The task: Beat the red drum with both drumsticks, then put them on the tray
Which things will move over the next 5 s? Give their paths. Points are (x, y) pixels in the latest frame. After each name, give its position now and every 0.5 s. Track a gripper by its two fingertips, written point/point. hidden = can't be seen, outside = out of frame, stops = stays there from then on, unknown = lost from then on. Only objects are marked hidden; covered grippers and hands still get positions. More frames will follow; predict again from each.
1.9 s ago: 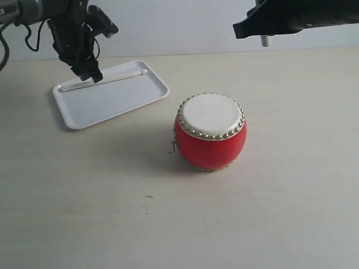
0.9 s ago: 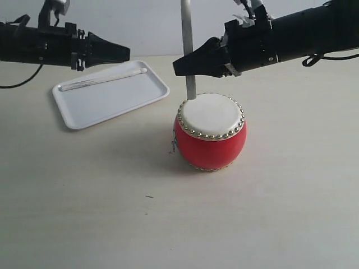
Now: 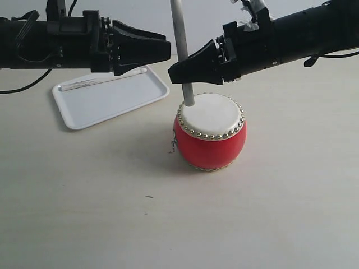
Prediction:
white wooden drumstick: (180, 34) (170, 38) (159, 43) (158, 44) (158, 44) (156, 39) (154, 34) (102, 35) (80, 40) (81, 34) (91, 34)
robot's left gripper: (168, 42)/(175, 50) (182, 47)/(190, 58) (186, 50)/(190, 58) (185, 50)/(187, 53) (185, 50)/(187, 53) (185, 50)/(187, 53) (180, 39)/(182, 42) (122, 38)/(124, 41) (105, 57)/(106, 59) (79, 63)/(85, 65) (91, 50)/(96, 56)
robot's right gripper: (166, 80)/(168, 77) (155, 89)/(157, 85) (147, 92)/(149, 89) (148, 94)/(150, 90) (148, 94)/(150, 90) (144, 96)/(151, 83) (142, 99)/(152, 81) (173, 76)/(186, 64) (183, 67)/(186, 66) (227, 52)/(227, 52) (234, 46)/(234, 46)

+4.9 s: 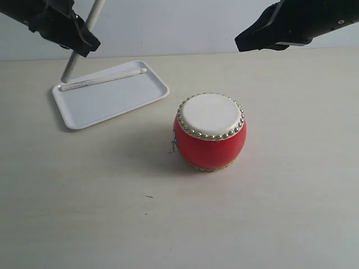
white wooden drumstick: (89, 27) (99, 64) (104, 82) (111, 82) (114, 84) (116, 86) (117, 98) (116, 103) (112, 99) stops
robot's left gripper: (92, 41)/(97, 47) (97, 75)/(100, 80) (102, 90)/(105, 95) (109, 88)/(113, 92) (113, 92)/(117, 97) (113, 92)/(117, 97) (105, 68)/(119, 85) (106, 59)/(106, 59) (77, 57)/(77, 57) (43, 25)/(43, 25) (42, 23)/(43, 23)
robot's right gripper: (234, 46)/(234, 46) (234, 46)/(234, 46) (234, 46)/(235, 46) (234, 46)/(235, 46) (234, 46)/(235, 46) (234, 46)/(235, 46) (234, 46)/(234, 46) (236, 48)/(236, 48) (236, 43)/(236, 43) (258, 30)/(258, 30) (258, 30)/(258, 30)

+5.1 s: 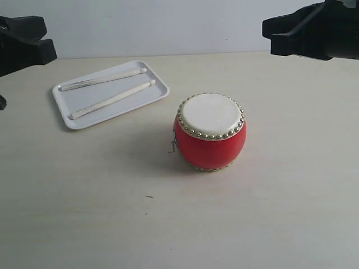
robot's left gripper: (40, 22)/(40, 22) outside outside outside outside outside outside stops
robot's right gripper: (258, 30)/(258, 30) (258, 30)/(258, 30) (258, 30)/(258, 30) (258, 30)/(258, 30) (258, 30)/(258, 30) (258, 30)/(258, 30) (258, 30)/(258, 30) (257, 29)/(258, 29) (261, 31)/(261, 30) outside outside

